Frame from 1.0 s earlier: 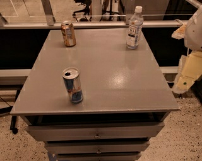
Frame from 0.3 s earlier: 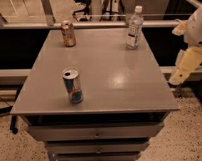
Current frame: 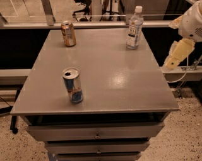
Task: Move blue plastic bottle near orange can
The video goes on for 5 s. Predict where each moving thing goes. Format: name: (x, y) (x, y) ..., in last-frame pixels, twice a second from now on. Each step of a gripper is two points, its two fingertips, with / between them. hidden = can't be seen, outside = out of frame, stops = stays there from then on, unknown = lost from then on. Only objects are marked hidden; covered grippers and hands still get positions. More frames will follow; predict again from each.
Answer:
clear plastic bottle with white cap: (135, 29) (135, 29) (135, 29) (135, 29) (135, 29) (136, 28) (137, 21) (137, 15) (129, 15) (108, 20) (94, 23)
robot gripper with yellow fingers: (165, 69)/(165, 62) (152, 53)/(154, 46) (140, 42)/(144, 34) (132, 34)/(137, 26) (127, 29)/(132, 21) (129, 25)/(131, 21) (130, 19)/(132, 16) (129, 14)/(131, 10) (122, 14)/(123, 10) (100, 20)/(102, 16) (86, 23)/(88, 19)

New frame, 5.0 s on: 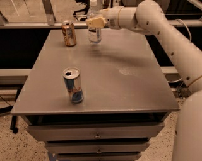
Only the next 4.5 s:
clear plastic bottle with white cap: (94, 23) (88, 20) (84, 19) (83, 22) (82, 25) (82, 26) stops
robot gripper with yellow fingers: (86, 23)/(88, 19) (80, 21)/(82, 17) (76, 19)/(78, 16) (75, 22)/(78, 18) (74, 24)/(76, 20) (73, 25)/(76, 22) (74, 25)/(77, 21) (76, 28)/(79, 21) (78, 30)/(81, 20) (92, 25)/(95, 16)

